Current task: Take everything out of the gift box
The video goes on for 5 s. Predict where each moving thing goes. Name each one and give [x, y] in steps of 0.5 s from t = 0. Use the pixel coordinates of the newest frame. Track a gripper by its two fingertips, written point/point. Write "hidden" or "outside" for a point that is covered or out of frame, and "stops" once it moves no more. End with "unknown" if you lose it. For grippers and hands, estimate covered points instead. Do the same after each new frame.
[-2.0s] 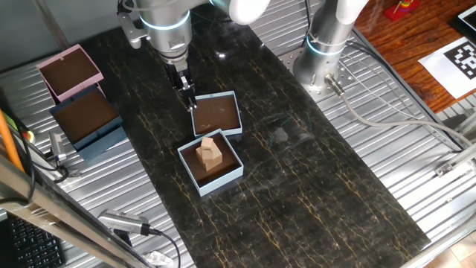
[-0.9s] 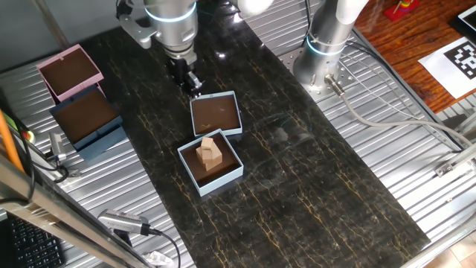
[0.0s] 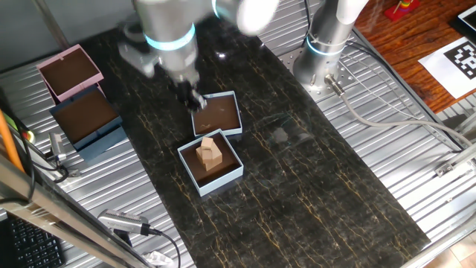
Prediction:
small light wooden block: [207, 144] [207, 144] [207, 144] [207, 144] [207, 144] [207, 144] [207, 144] [207, 144] [207, 144] [205, 136] [203, 120]
gripper: [192, 110]/[192, 110] [193, 135]/[193, 135] [194, 132]/[194, 132] [194, 132]/[194, 132] [193, 132]/[193, 132] [198, 134]/[198, 134] [212, 141]/[201, 138] [217, 145]/[199, 141] [215, 146]/[202, 143] [209, 132]/[200, 130] [207, 121]/[199, 120]

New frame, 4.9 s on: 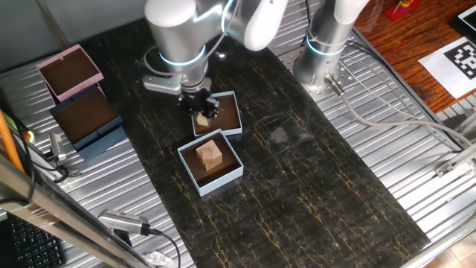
small light wooden block: [202, 119] [204, 124] [203, 129] hidden hidden hidden hidden hidden hidden [203, 129] [203, 129]
small tan wooden block: [207, 154] [207, 154] [207, 154] [207, 154] [207, 154] [207, 154] [206, 156] [201, 148] [200, 137] [202, 123] [202, 117]
gripper: [207, 121]/[199, 119] [208, 126]/[201, 125] [210, 129]/[199, 127] [221, 133]/[203, 129] [216, 148]/[198, 143] [214, 156]/[196, 151] [214, 160]/[197, 155] [207, 153]/[199, 151] [201, 126]/[193, 124] [206, 117]/[198, 116] [208, 121]/[200, 119]

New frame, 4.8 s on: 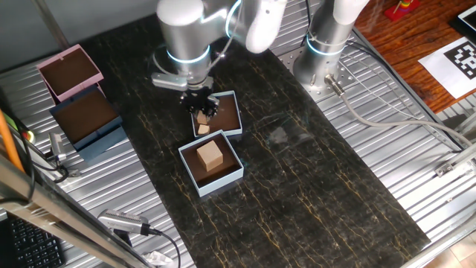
large wooden cube: [210, 156] [210, 156] [210, 156] [210, 156] [210, 156] [210, 156] [210, 156] [210, 156] [209, 150] [206, 136] [204, 121]
gripper: [207, 120]/[200, 119] [206, 120]/[199, 119] [206, 121]/[190, 119] [204, 137]/[187, 130] [204, 154]/[194, 147] [208, 160]/[194, 149] [212, 163]/[194, 149] [214, 163]/[196, 149] [212, 163]/[198, 151] [212, 148]/[197, 137] [209, 123]/[192, 115]

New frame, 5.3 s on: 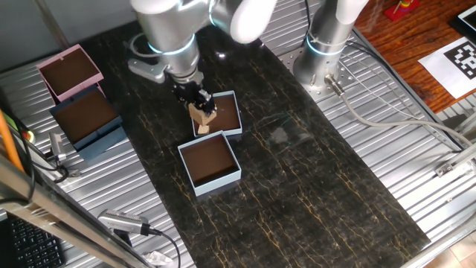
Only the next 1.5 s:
gripper: [207, 115]/[190, 108] [206, 123]/[190, 117] [207, 123]/[186, 117] [220, 142]/[193, 129]

